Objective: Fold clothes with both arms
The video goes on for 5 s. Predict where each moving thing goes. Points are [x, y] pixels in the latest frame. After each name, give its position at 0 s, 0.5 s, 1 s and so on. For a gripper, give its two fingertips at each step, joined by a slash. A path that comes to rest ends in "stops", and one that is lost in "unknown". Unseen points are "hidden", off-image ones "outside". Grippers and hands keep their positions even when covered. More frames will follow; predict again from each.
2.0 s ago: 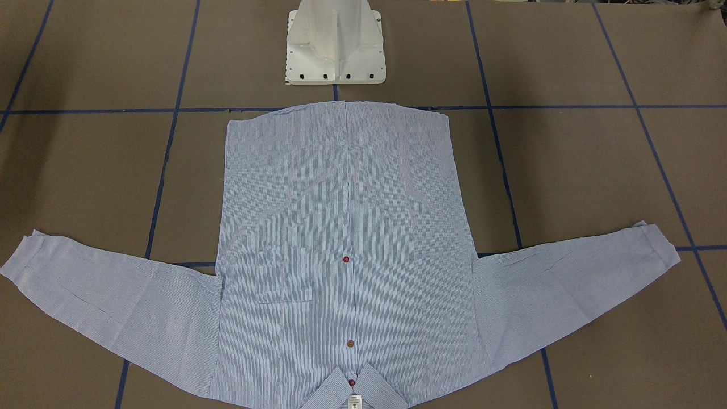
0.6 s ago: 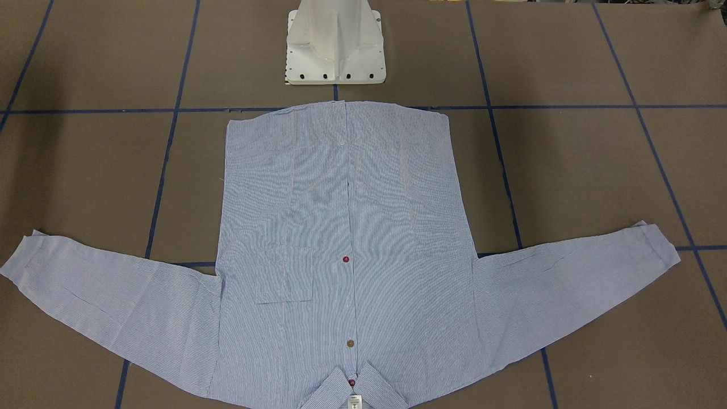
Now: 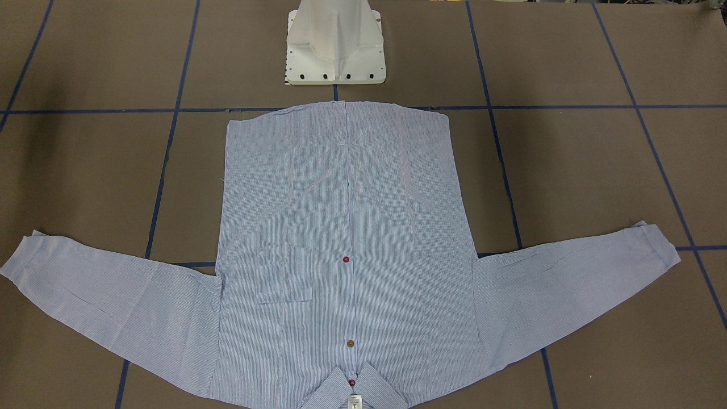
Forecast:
light blue striped shirt: [346, 269] [346, 269] [346, 269] [346, 269] [347, 270] [347, 270] [350, 270] [362, 268] [374, 266] [380, 265] [383, 263]
robot's right gripper: outside [10, 214]/outside [53, 231]/[16, 234] [49, 235]/[17, 236] [43, 238]/[26, 238] [38, 239]/[38, 239] [70, 257]/[69, 257] [204, 284]/[203, 284] [321, 273]/[321, 273] [386, 262]/[385, 262] [417, 247]/[413, 247]

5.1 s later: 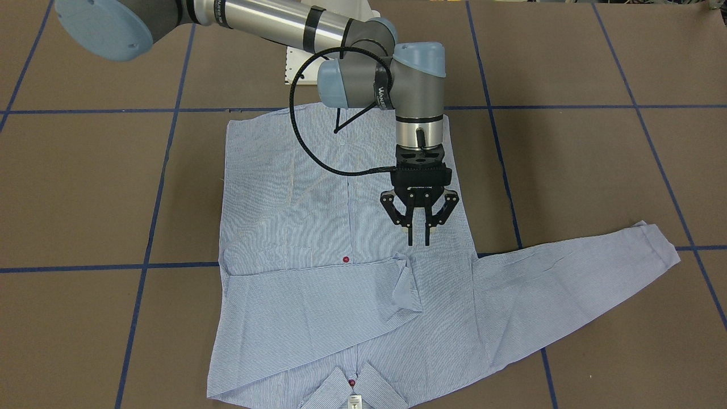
robot's left gripper: outside outside outside outside/[708, 172] [714, 209]/[671, 197] [687, 213]/[654, 206] [673, 223]/[646, 218] [666, 233]/[643, 229] [657, 233]/[639, 230] [640, 231]/[639, 231] [614, 228]/[613, 228]
robot's right gripper: [423, 245]/[412, 245] [451, 235]/[405, 233] [376, 257]/[326, 255] [214, 231]/[160, 239] [47, 194]/outside outside stops

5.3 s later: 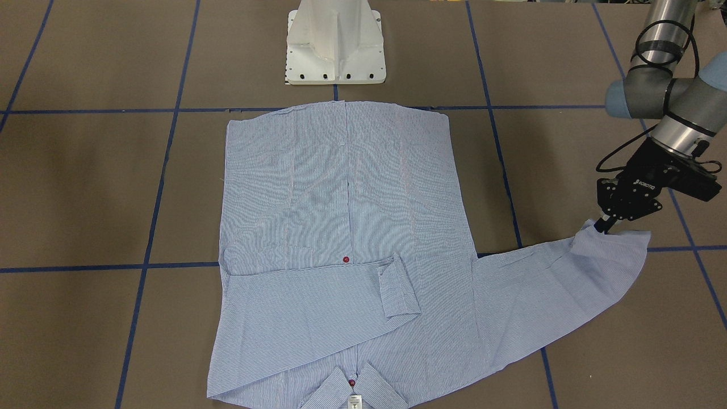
light blue striped shirt: [382, 264] [371, 263] [360, 262] [352, 261] stops
robot's left gripper: [597, 232]/[597, 232] [507, 249]/[506, 249] [397, 243]/[396, 242] [337, 255]/[337, 255] [314, 245]/[313, 245] [290, 234]/[289, 234] [291, 226]/[252, 218] [333, 215]/[291, 204] [399, 183]/[359, 167] [466, 150]/[427, 136] [476, 135]/[442, 124]
robot's right gripper: outside outside outside outside outside outside outside [37, 175]/outside [152, 154]/[107, 163] [198, 123]/[159, 127] [203, 116]/[165, 118]

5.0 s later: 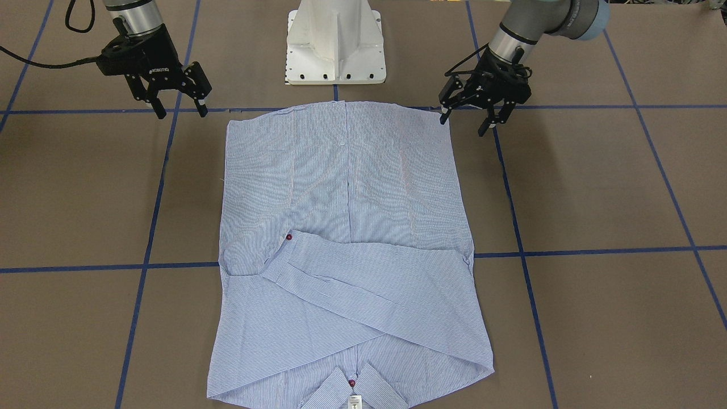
robot's left gripper: [477, 136]/[442, 124] [468, 127]/[435, 121] [456, 125]/[436, 124] [448, 124]/[432, 123] [449, 123]/[433, 122] [449, 122]/[433, 121] [449, 121]/[434, 121] [452, 121]/[436, 120] [450, 120]/[436, 120] stops

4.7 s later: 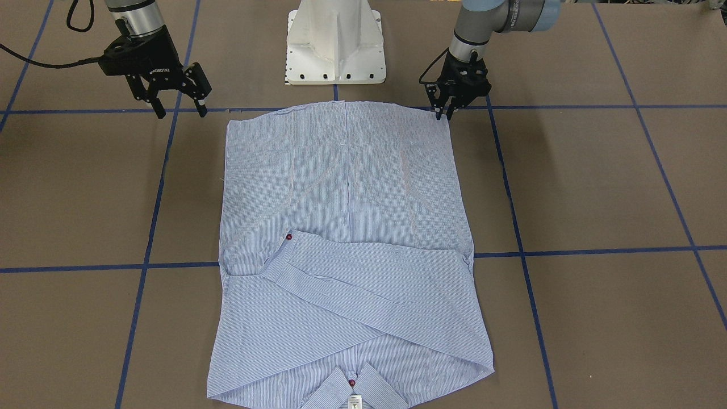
robot's left gripper: [447, 120]/[438, 119] [443, 119]/[442, 119] [439, 118]/[438, 118] [438, 118]/[437, 118] [435, 116]/[434, 116] [434, 116]/[434, 116] [433, 114]/[432, 114] [432, 113]/[431, 113] [432, 113]/[431, 113] [431, 113]/[431, 113] [428, 106]/[427, 106]
robot's right gripper: [203, 116]/[165, 118] [203, 116]/[165, 117] [207, 115]/[170, 116] [218, 119]/[187, 117] [238, 126]/[221, 124] [238, 129]/[223, 127] [235, 130]/[223, 128] [233, 130]/[224, 129] [235, 129]/[226, 128] [236, 127]/[228, 126] [232, 118]/[232, 118]

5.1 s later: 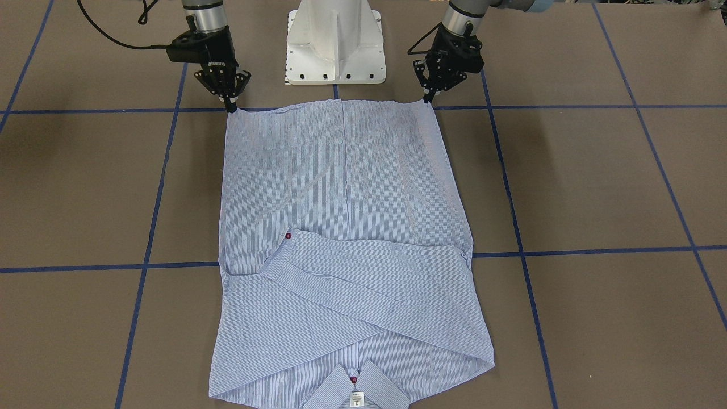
light blue striped shirt: [346, 256] [345, 219] [344, 182] [347, 189] [351, 214] [353, 228] [351, 229] stops
robot's left gripper: [426, 100]/[425, 100] [427, 17]/[426, 17] [435, 36]/[434, 36] [458, 128]/[457, 128] [467, 178]/[466, 178] [462, 215]/[461, 215] [467, 228]/[467, 228] [480, 246]/[479, 246] [494, 254]/[478, 251] [506, 225]/[464, 211] [493, 184]/[458, 172]
robot's right gripper: [232, 108]/[232, 108] [220, 41]/[220, 41] [215, 41]/[215, 41] [225, 121]/[224, 121] [221, 193]/[220, 193] [222, 225]/[221, 225] [209, 245]/[209, 245] [210, 262]/[210, 262] [227, 263]/[206, 260] [240, 252]/[196, 249] [239, 251]/[195, 249]

